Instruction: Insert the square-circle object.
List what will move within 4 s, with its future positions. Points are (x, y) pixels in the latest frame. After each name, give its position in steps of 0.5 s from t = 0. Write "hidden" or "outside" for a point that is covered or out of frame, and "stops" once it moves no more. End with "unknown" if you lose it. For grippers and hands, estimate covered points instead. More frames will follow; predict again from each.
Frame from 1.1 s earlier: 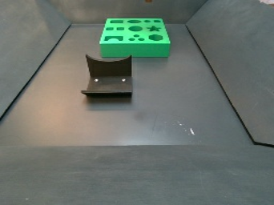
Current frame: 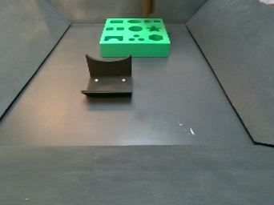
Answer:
brown square-circle peg: (149, 7) (151, 8) (152, 8) (152, 9) (153, 9) (157, 9) (154, 9) (154, 9) (157, 9)

